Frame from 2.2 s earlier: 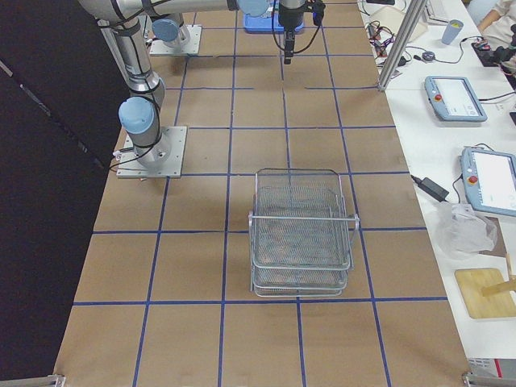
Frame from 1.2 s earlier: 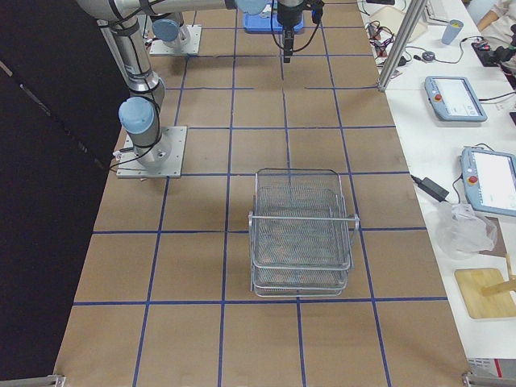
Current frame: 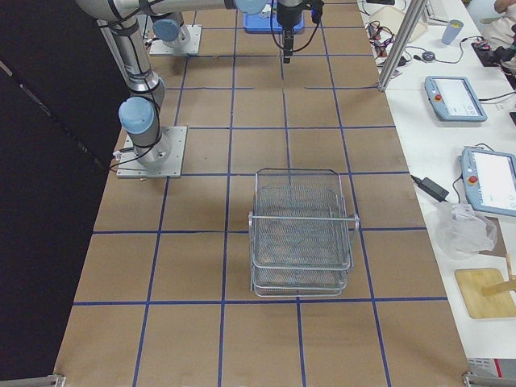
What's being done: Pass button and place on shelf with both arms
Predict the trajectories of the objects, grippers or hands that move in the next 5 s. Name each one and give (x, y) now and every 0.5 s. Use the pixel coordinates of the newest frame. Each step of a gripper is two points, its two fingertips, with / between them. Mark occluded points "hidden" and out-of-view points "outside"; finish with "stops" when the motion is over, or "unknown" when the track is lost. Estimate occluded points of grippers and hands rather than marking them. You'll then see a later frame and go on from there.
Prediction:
robot's left gripper: outside outside outside outside outside outside outside (279, 5)/(294, 4) (277, 12)/(292, 12) (275, 15)/(290, 15) (273, 19)/(288, 19)

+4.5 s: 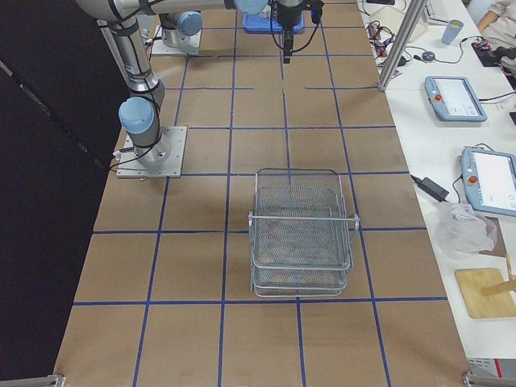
robot's left gripper: (275, 16)/(290, 16) (273, 19)/(288, 19) (276, 22)/(284, 22) (277, 20)/(284, 20) (284, 14)/(291, 14) (281, 15)/(289, 16) (274, 21)/(283, 22) (272, 31)/(281, 33) (274, 36)/(283, 39) (269, 40)/(279, 43) (268, 40)/(278, 43)
robot's right gripper: (286, 46)/(287, 63) (286, 46)/(287, 63) (286, 46)/(287, 63) (286, 46)/(287, 63) (290, 45)/(291, 62) (290, 44)/(296, 61) (275, 48)/(288, 63) (260, 48)/(280, 61) (264, 46)/(288, 53) (266, 52)/(289, 54) (262, 50)/(284, 51)

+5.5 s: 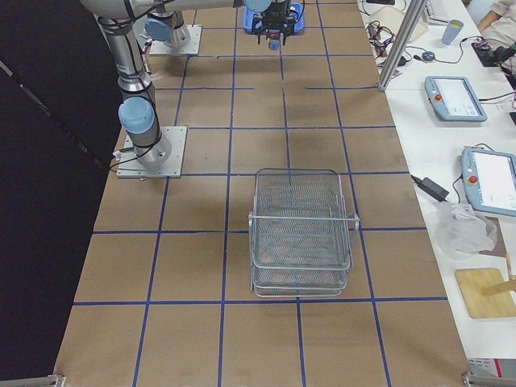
red-capped push button with blue base: (274, 42) (274, 42) (274, 41) (274, 41) (274, 40) (274, 40) (280, 48) (286, 62) (292, 116) (295, 157) (294, 183)
robot's left gripper: (268, 39)/(278, 42) (268, 39)/(278, 41) (268, 38)/(277, 40) (268, 38)/(277, 40) (268, 38)/(277, 40) (268, 37)/(279, 39) (265, 31)/(287, 35) (279, 23)/(299, 24) (276, 4)/(293, 9) outside outside
robot's right gripper: (261, 42)/(283, 44) (263, 41)/(285, 44) (263, 43)/(285, 46) (262, 44)/(283, 47) (269, 46)/(279, 47) (269, 45)/(279, 46) (270, 46)/(280, 48) (283, 67)/(293, 70) (291, 114)/(302, 116) (290, 176)/(302, 178) (288, 198)/(300, 201)

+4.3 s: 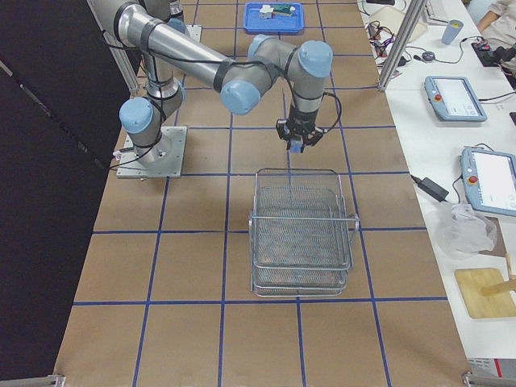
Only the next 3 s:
red-capped push button with blue base: (296, 144) (295, 171) (293, 195) (291, 197) stops
robot's right gripper: (289, 146)/(301, 149) (289, 194)/(301, 197) (287, 198)/(299, 201) (279, 190)/(306, 197) (282, 152)/(309, 161) (277, 90)/(300, 100) (275, 57)/(290, 70)

